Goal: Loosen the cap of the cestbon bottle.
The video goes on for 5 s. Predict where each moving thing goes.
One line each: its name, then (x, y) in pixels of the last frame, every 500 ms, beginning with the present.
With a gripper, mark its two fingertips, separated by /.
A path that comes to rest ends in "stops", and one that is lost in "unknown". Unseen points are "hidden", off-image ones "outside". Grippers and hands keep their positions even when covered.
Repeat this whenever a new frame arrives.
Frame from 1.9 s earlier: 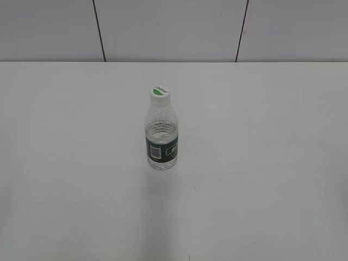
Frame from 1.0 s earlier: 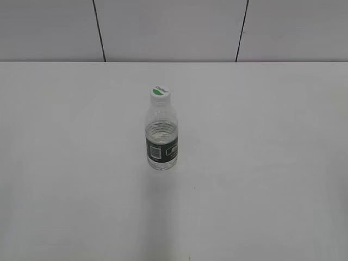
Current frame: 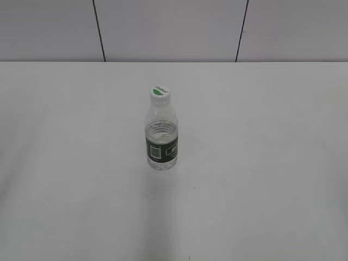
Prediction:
robot's left gripper: outside outside outside/(3, 34) (53, 83)/(71, 90) (92, 124)/(104, 136) (93, 129)/(107, 144) (124, 124)/(137, 141) (150, 129)/(159, 147) (178, 131)/(186, 149) (178, 133)/(186, 151) (179, 134)/(185, 148)

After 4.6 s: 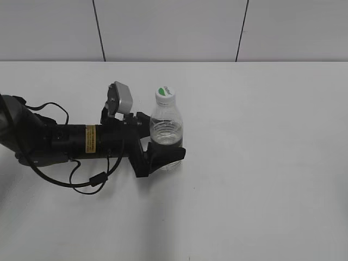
robot's right gripper: outside outside outside (322, 58)/outside (225, 46)/(262, 54) (184, 59)/(220, 66) (162, 83)/(198, 87) (147, 82)/(182, 83) (150, 85)/(180, 86) (152, 94)/(181, 94) (156, 94)/(175, 95)

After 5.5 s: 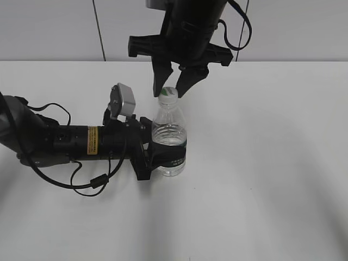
white bottle cap with green logo: (168, 94) (169, 93) (173, 93) (175, 93) (174, 93) (174, 94) (175, 94) (173, 94) (171, 95) (169, 95) (167, 96)
robot's left gripper: (181, 138)/(187, 151) (183, 138)/(188, 151) (183, 138)/(188, 151) (182, 139)/(187, 152) (182, 139)/(187, 152) (183, 140)/(187, 153) (182, 140)/(187, 153) (182, 141)/(186, 155) (182, 145)/(186, 158) stops
robot's right gripper: (156, 95)/(174, 95) (157, 94)/(173, 90) (166, 92)/(180, 86) (168, 96)/(179, 88) (168, 98)/(175, 87) (174, 97)/(175, 84) (175, 97)/(171, 84) (174, 99)/(166, 85) (170, 102)/(159, 89) stops

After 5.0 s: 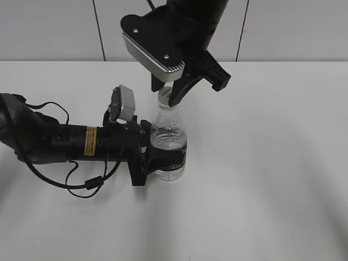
white bottle cap with green logo: (167, 96) (168, 96) (171, 89) (176, 76) (192, 68) (228, 70) (274, 78) (285, 116) (288, 136) (285, 142) (282, 148)
robot's right gripper: (171, 102)/(157, 91) (172, 101)/(158, 90) (174, 94)/(160, 82) (178, 83)/(165, 69) (189, 74)/(187, 59) (222, 57)/(229, 49) (264, 84)/(276, 81) (273, 132)/(286, 130) (280, 133)/(293, 131) (278, 144)/(291, 142) (273, 145)/(296, 141)

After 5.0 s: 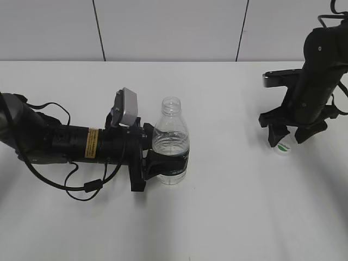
robot's left gripper: (183, 150)/(186, 165) (183, 150)/(186, 165) (183, 148)/(187, 167) (186, 138)/(189, 158) (188, 95)/(192, 119) (164, 24)/(178, 45) (39, 8)/(68, 22) (14, 73)/(46, 76) (1, 96)/(34, 99) outside/(19, 118) outside
robot's right gripper: (273, 145)/(296, 141) (279, 133)/(303, 129) (278, 119)/(302, 114) (277, 118)/(301, 114) (279, 111)/(304, 107) (288, 89)/(315, 85) (299, 80)/(327, 75) (302, 75)/(331, 71) (322, 58)/outside outside outside

